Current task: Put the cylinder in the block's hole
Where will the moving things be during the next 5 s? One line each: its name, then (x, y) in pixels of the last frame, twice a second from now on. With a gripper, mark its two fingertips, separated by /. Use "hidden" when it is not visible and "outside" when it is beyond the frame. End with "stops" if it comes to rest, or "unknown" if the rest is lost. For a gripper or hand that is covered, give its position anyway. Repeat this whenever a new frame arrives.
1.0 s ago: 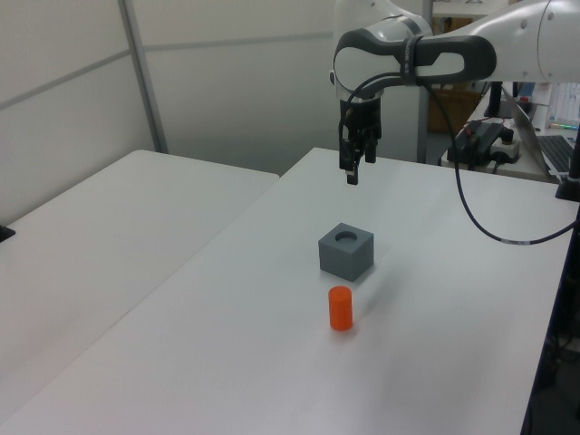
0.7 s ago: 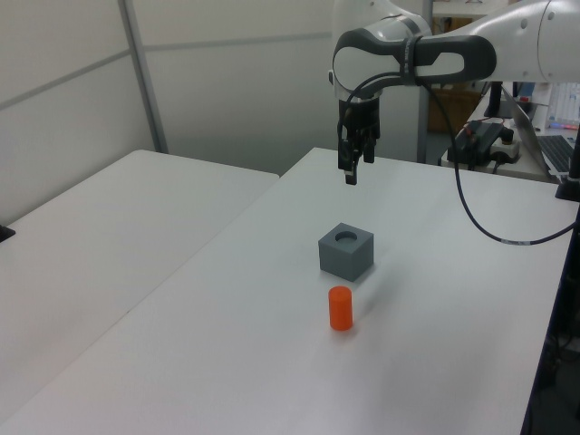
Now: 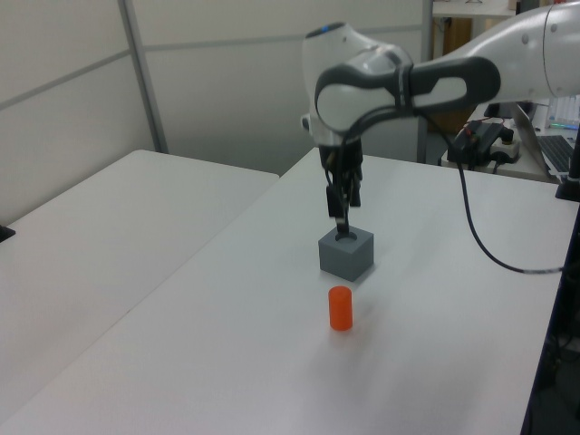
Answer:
orange cylinder: (341, 308) (341, 308) (341, 308) (327, 282) (341, 220) (347, 210) (351, 221) (353, 223) (351, 224) stops
gripper: (355, 208)/(344, 231) (349, 263)/(342, 289) (345, 288)/(342, 312) (336, 281)/(333, 297) (349, 196)/(340, 207) (356, 197)/(348, 208) (360, 212)/(353, 223) (362, 211)/(355, 222) (358, 211)/(350, 222) (356, 202)/(345, 218) (360, 153)/(345, 173)

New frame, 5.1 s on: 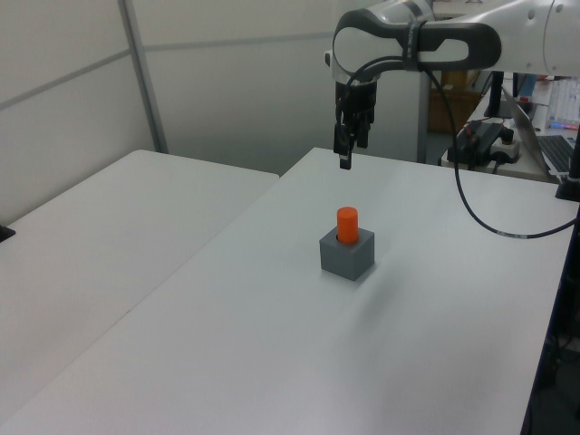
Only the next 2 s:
gripper: (362, 148)/(346, 168) (362, 157)/(347, 177) (353, 166)/(339, 186) stops

